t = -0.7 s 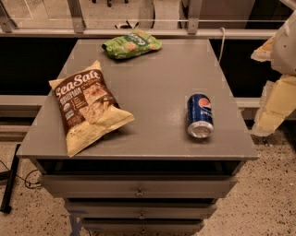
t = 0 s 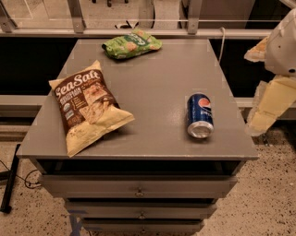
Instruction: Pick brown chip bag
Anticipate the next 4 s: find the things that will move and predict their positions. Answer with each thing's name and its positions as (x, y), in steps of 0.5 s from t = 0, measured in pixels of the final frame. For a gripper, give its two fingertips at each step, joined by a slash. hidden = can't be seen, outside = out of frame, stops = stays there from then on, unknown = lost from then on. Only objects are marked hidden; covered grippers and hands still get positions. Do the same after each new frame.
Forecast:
brown chip bag: (87, 106) (87, 106) (87, 106) (87, 106) (87, 106) (87, 107) (86, 107) (88, 99) (93, 83)
robot gripper: (246, 57)/(250, 133) (207, 53)/(206, 123) (169, 49)/(162, 113) (145, 60)/(136, 120) (120, 71)/(111, 127) (102, 82)/(92, 131) (94, 93)/(86, 128) (93, 90)/(86, 111) (94, 77)/(89, 86)

